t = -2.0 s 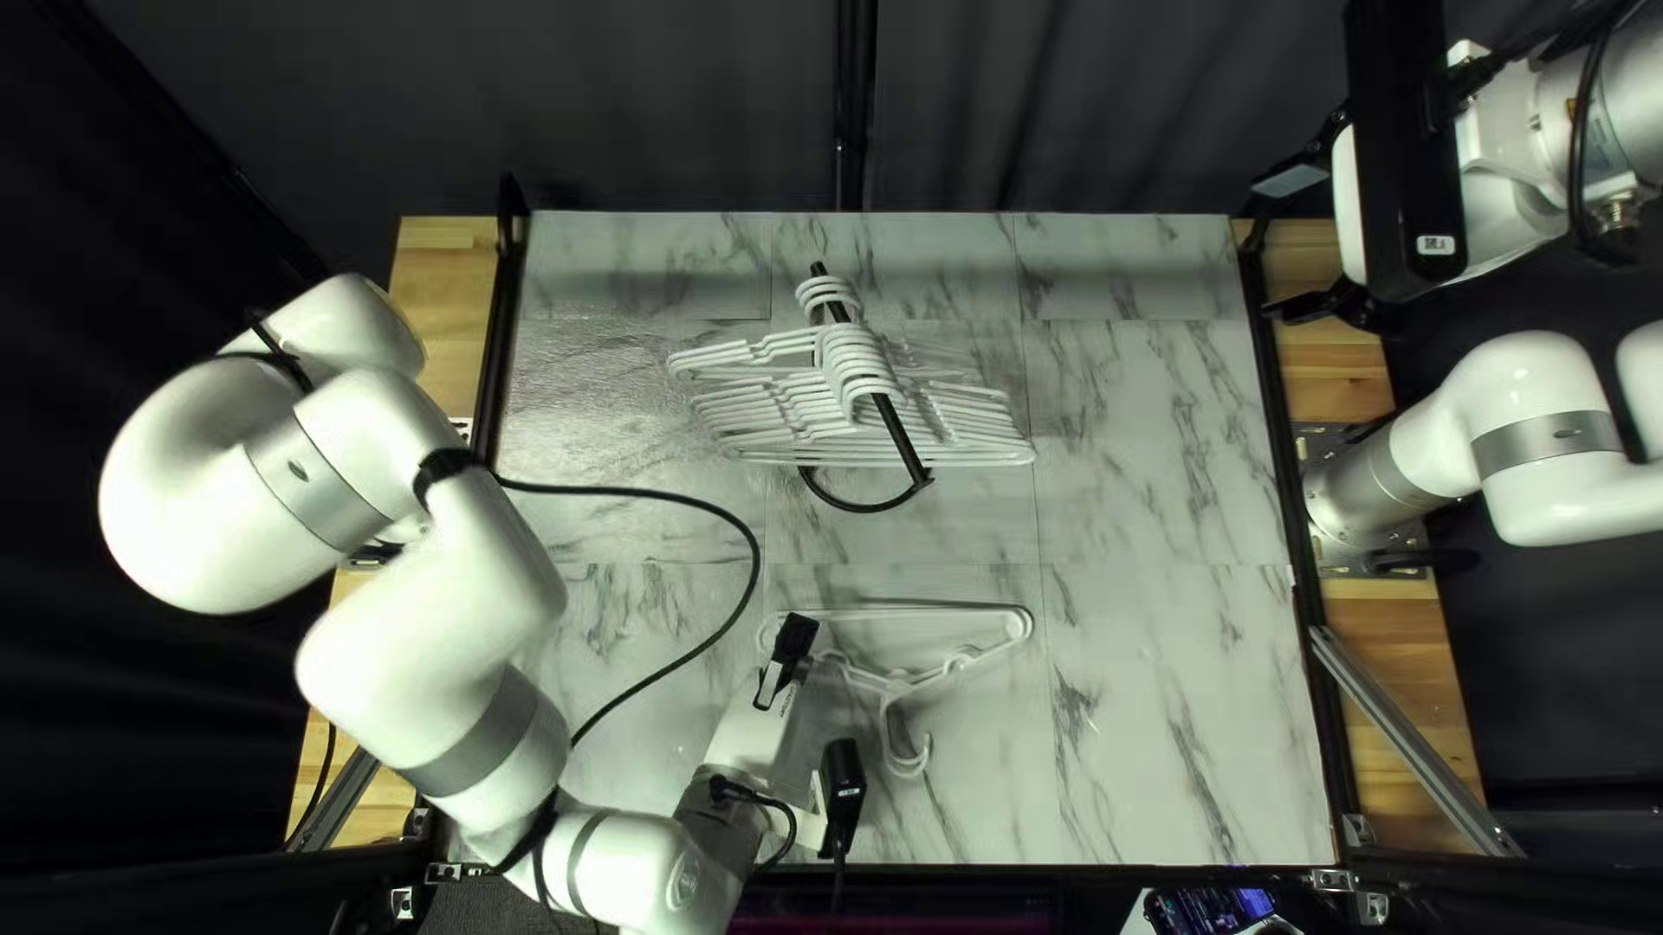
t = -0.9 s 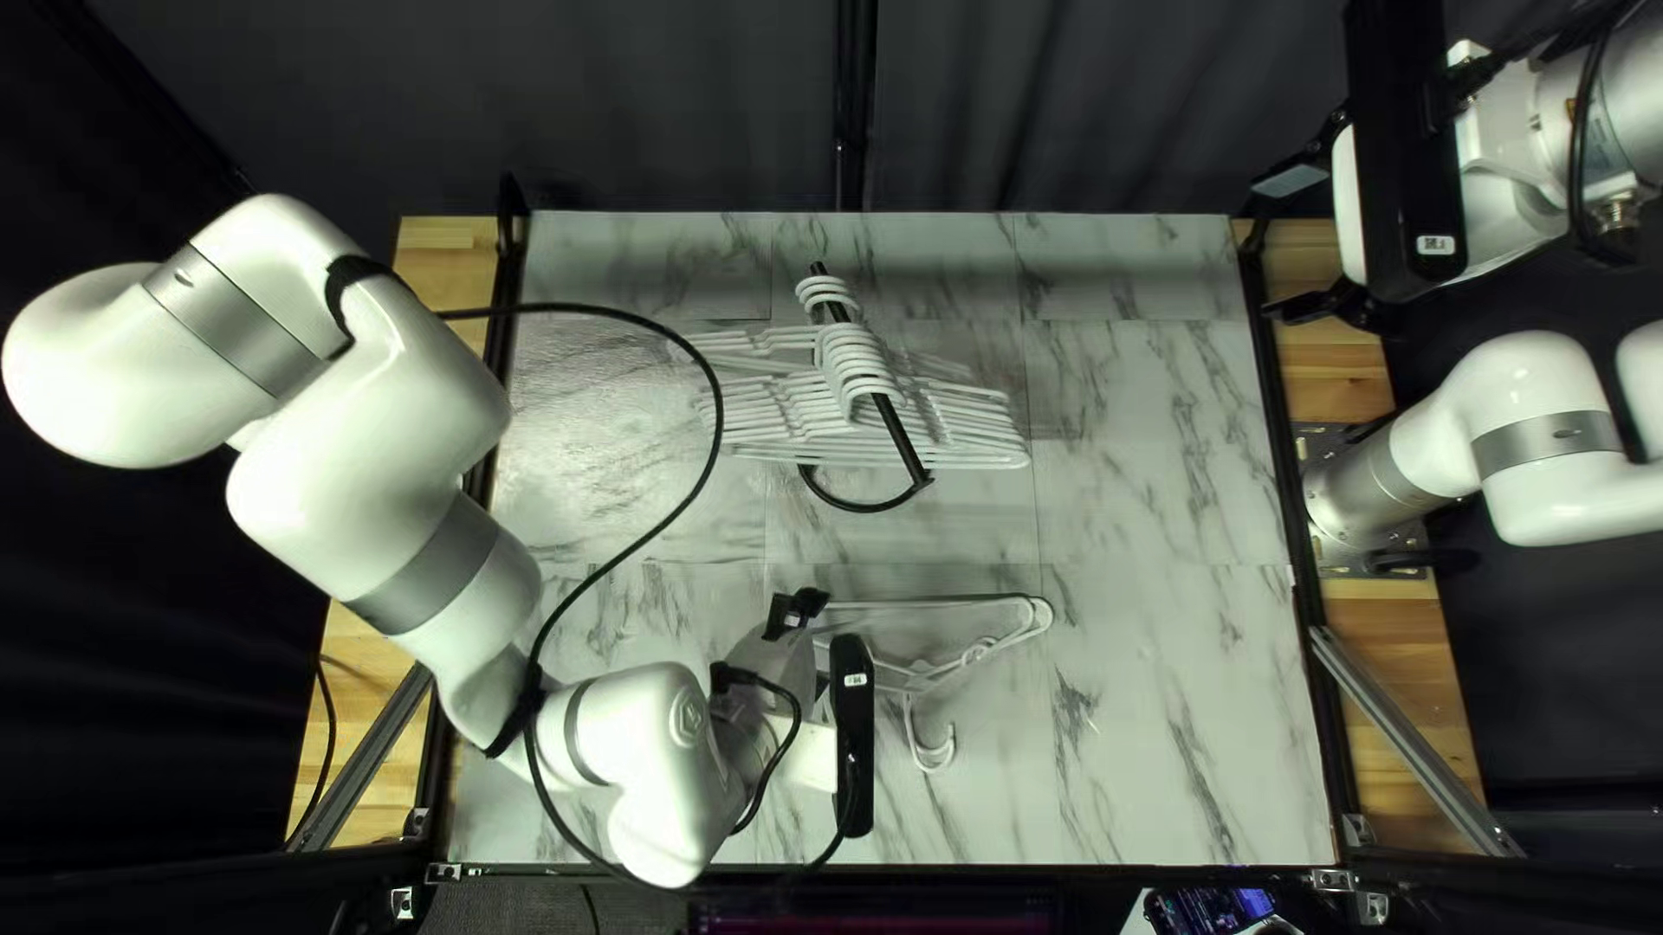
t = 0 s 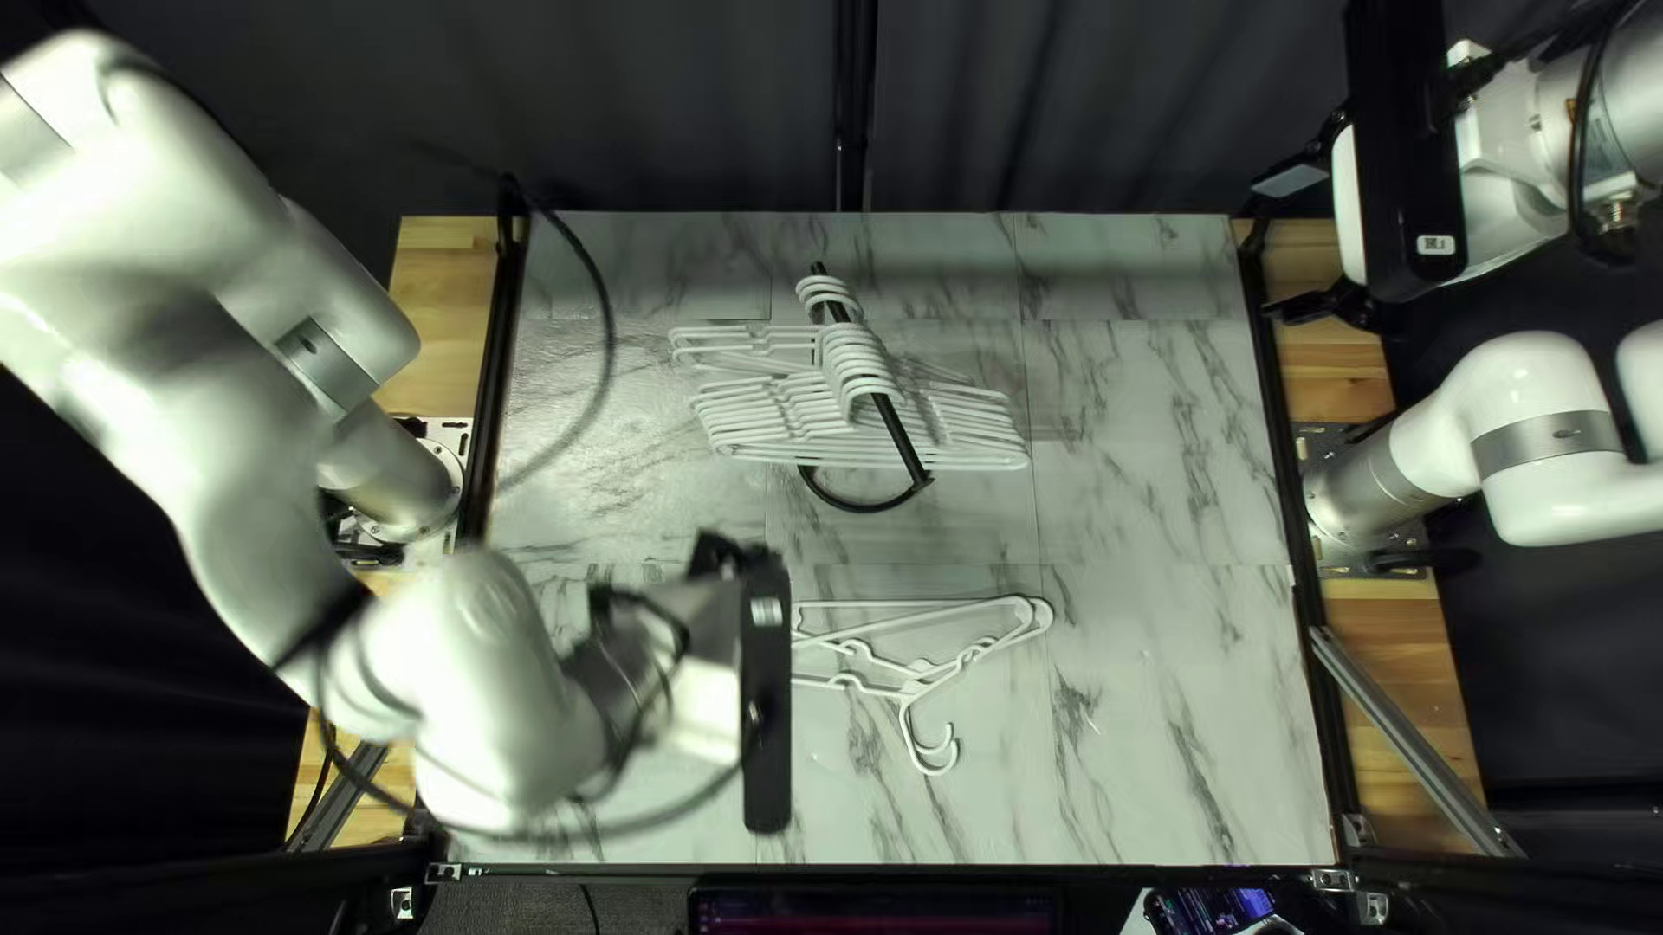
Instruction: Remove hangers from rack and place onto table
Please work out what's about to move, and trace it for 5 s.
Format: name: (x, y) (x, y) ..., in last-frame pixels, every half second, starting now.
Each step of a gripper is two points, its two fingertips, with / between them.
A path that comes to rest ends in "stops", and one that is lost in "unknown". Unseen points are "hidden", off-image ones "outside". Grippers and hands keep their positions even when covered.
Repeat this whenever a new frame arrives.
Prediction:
left gripper: (735, 540)/(746, 649) (704, 419)/(719, 549) (691, 314)/(699, 448) (678, 210)/(680, 347) (666, 123)/(664, 264) (659, 92)/(660, 238) (651, 62)/(656, 211) stops
right gripper: (1252, 187)/(1263, 309) (1252, 187)/(1263, 309) (1252, 187)/(1263, 309) (1252, 187)/(1263, 309) (1252, 187)/(1263, 309) (1252, 187)/(1263, 309) (1252, 187)/(1263, 309) (1252, 187)/(1263, 309) (1184, 257)/(1191, 381) (1124, 318)/(1123, 440) (1074, 366)/(1064, 485)

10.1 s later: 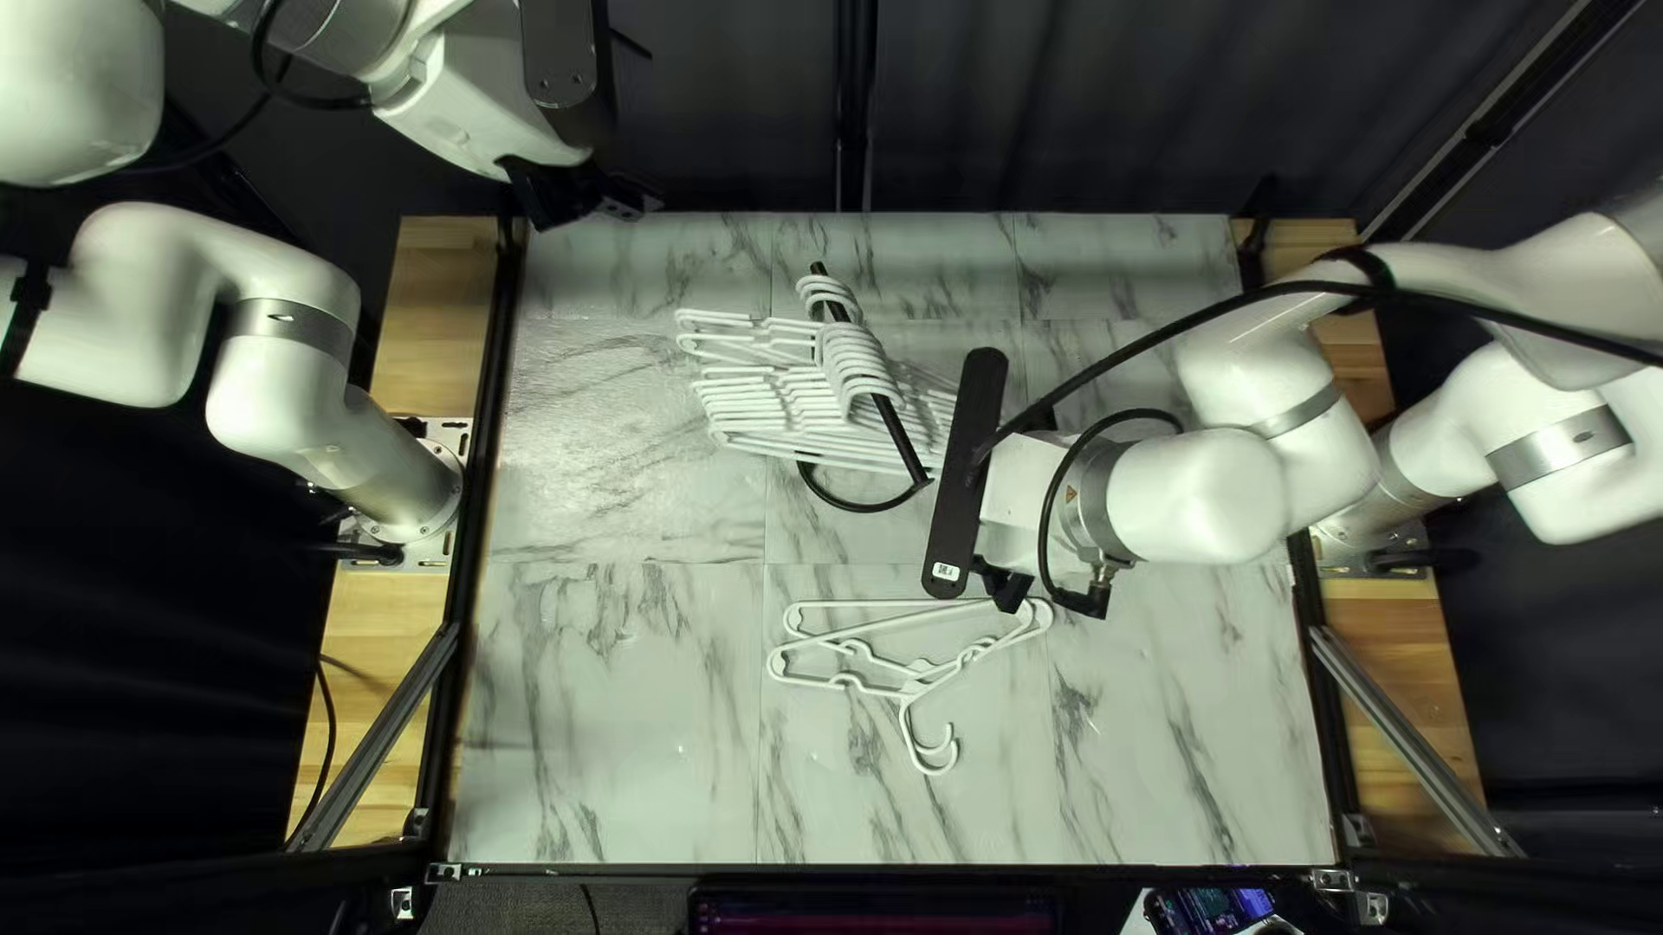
right gripper: (993, 449)/(967, 564) (990, 452)/(970, 566) (1008, 440)/(987, 554) (1014, 423)/(993, 537) (1018, 412)/(995, 526) (1023, 404)/(1000, 518) (1019, 403)/(1010, 518) (1013, 403)/(1017, 519) (1004, 403)/(1013, 519) (996, 404)/(1008, 521) (990, 407)/(1001, 524)

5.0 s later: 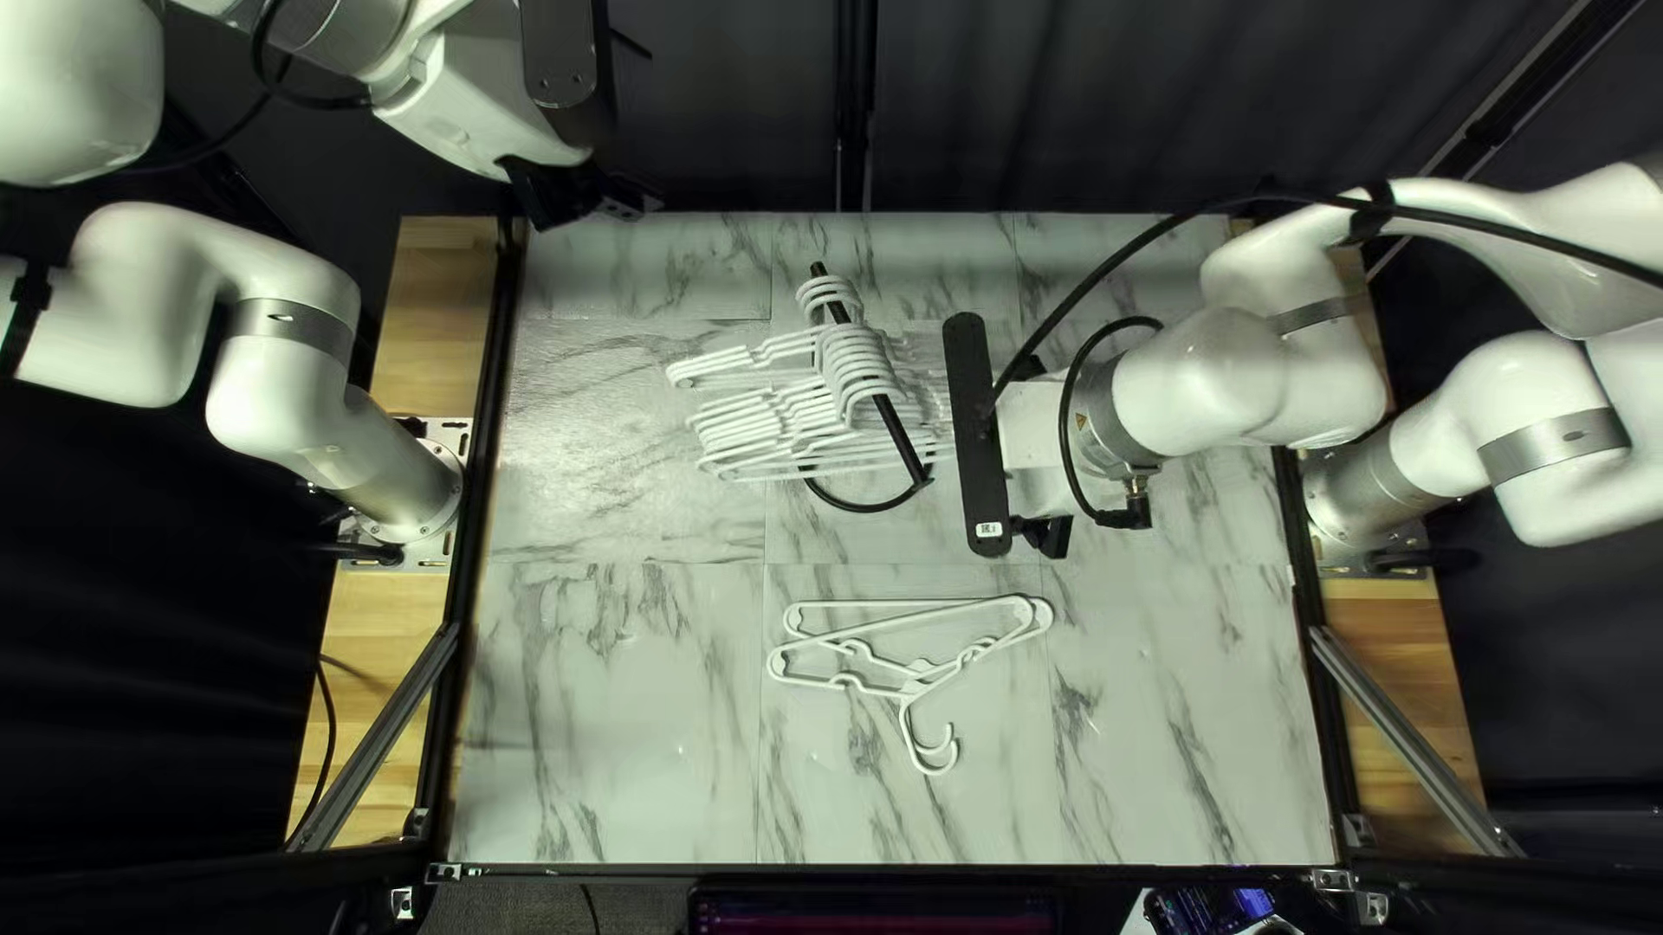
white plastic hanger: (855, 436) (865, 429) (865, 484) (878, 623) (878, 638) (870, 651) (876, 648) (887, 649) (899, 660) (904, 671) (904, 680)
right gripper: (990, 408)/(1000, 525) (1000, 453)/(1003, 467) (1017, 483)/(1020, 494) (1006, 585)/(1009, 596) (1001, 597)/(1003, 607) (986, 614)/(989, 624) (990, 610)/(992, 620) (999, 608)/(999, 618) (1004, 613)/(1004, 623) (1006, 607)/(1010, 635) (1006, 592)/(1019, 649)

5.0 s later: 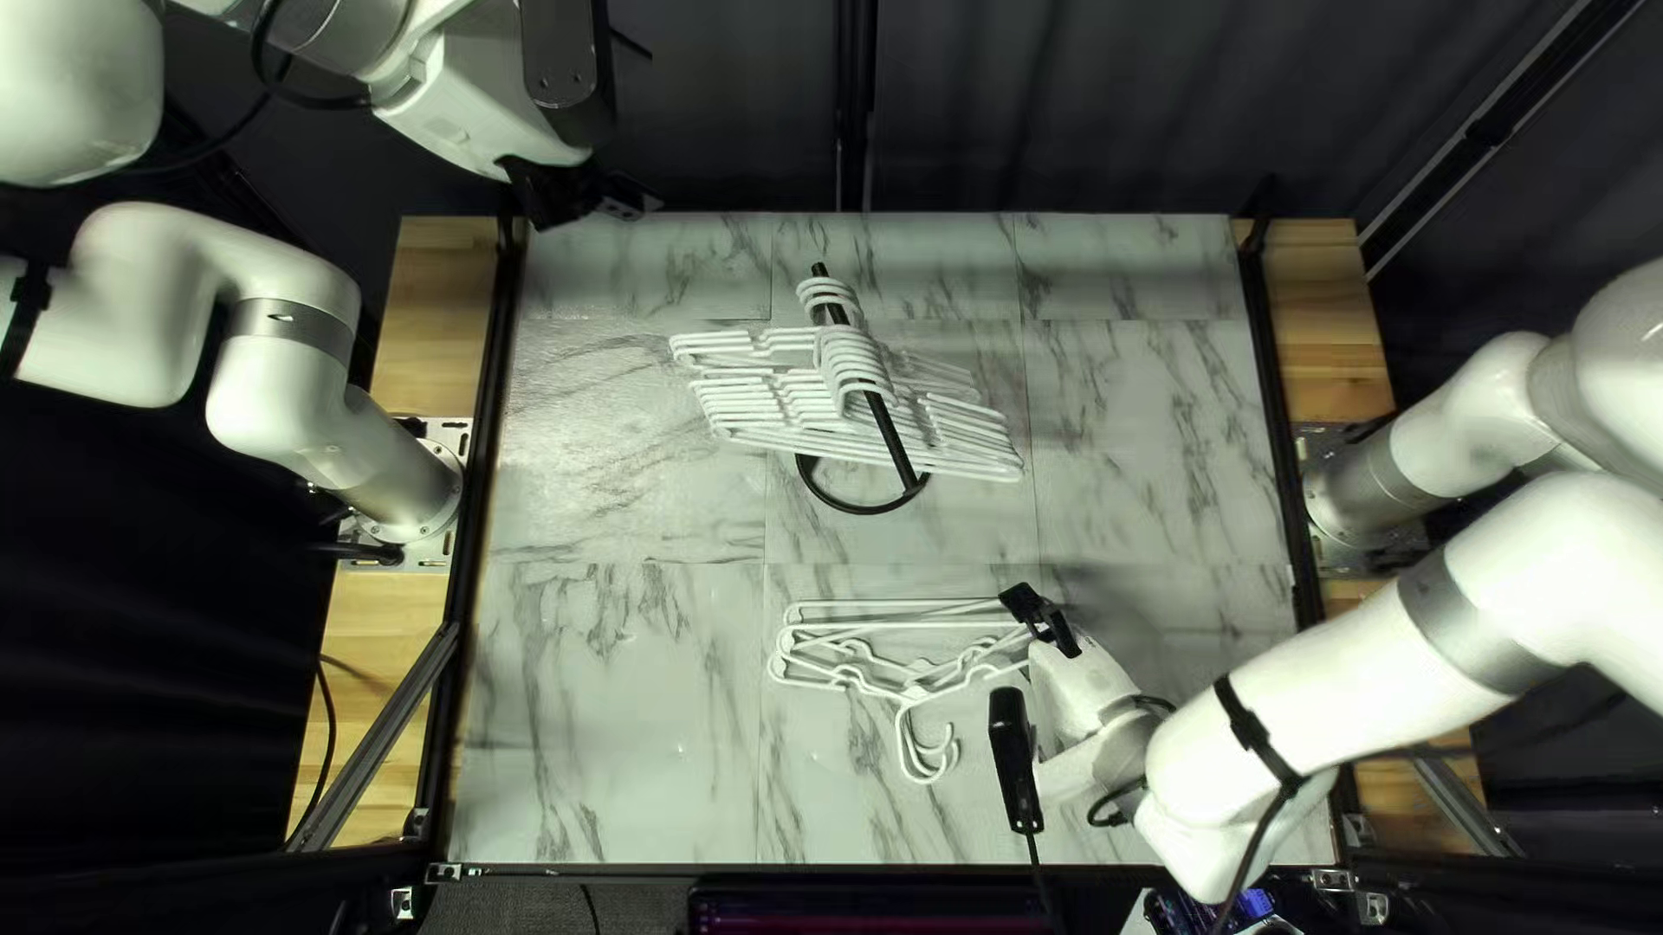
right gripper: (1006, 592)/(1019, 649) (1015, 584)/(1019, 658) (1024, 577)/(1019, 667) (1103, 494)/(1088, 596) (1190, 385)/(1192, 497) (1274, 279)/(1293, 402) (1310, 249)/(1338, 376) (1351, 201)/(1371, 328) (1351, 169)/(1364, 302) stops

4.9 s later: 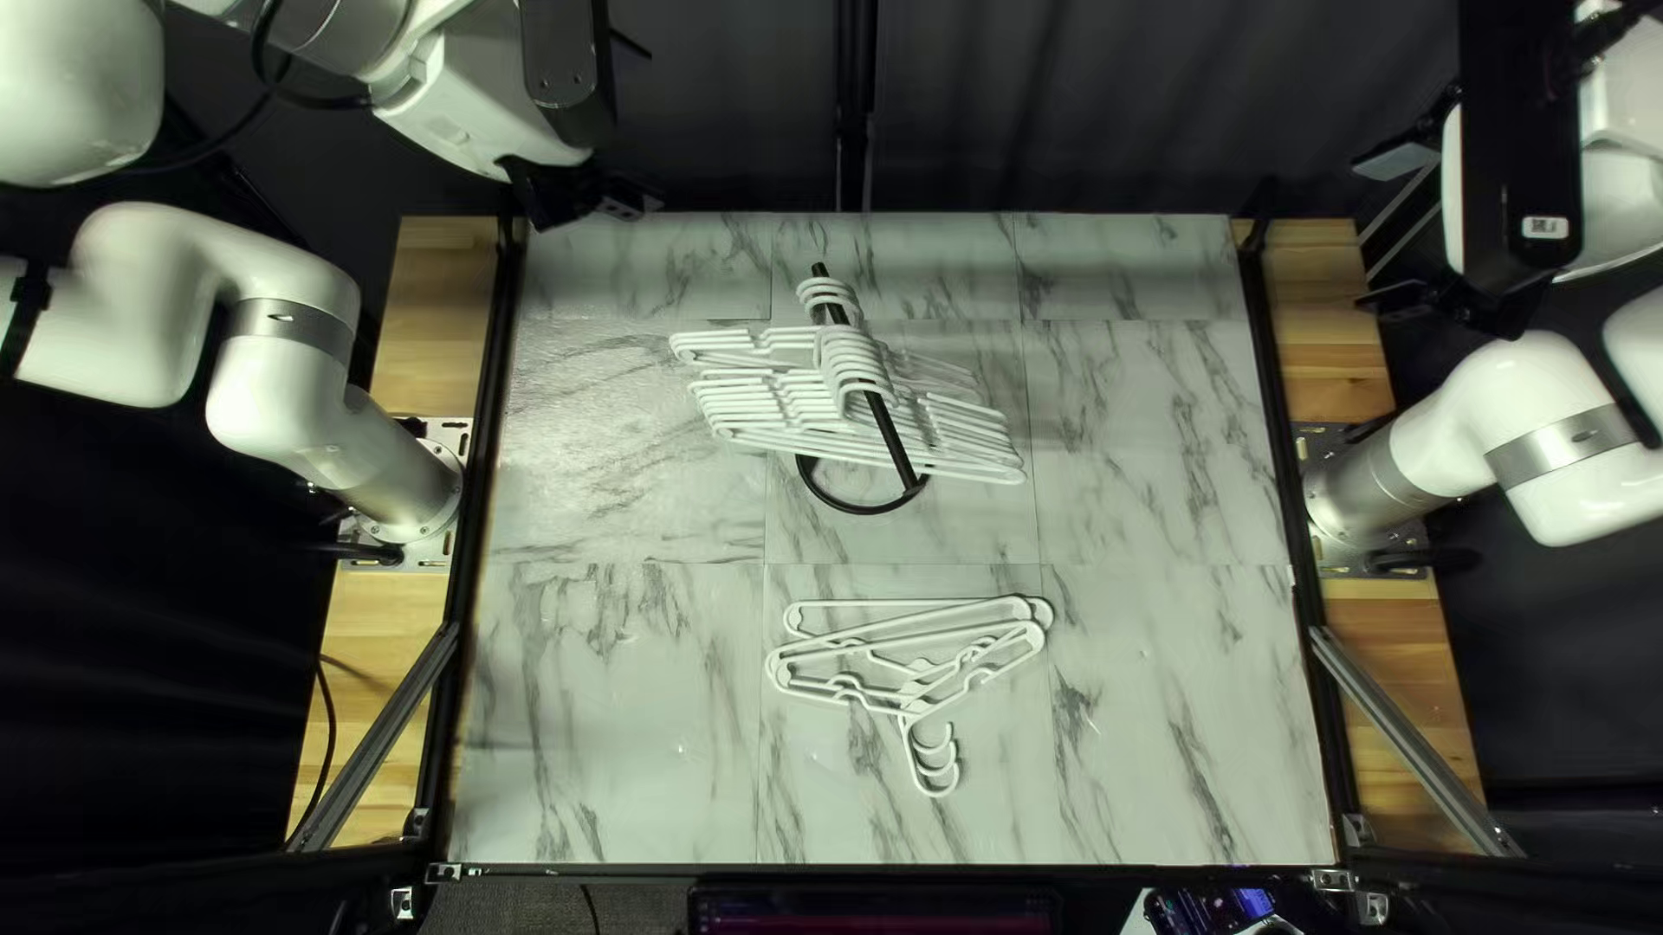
left gripper: (650, 55)/(655, 205) (674, 184)/(667, 322) (694, 389)/(682, 514) (722, 414)/(706, 532) (732, 414)/(715, 531) (739, 407)/(726, 524) stops

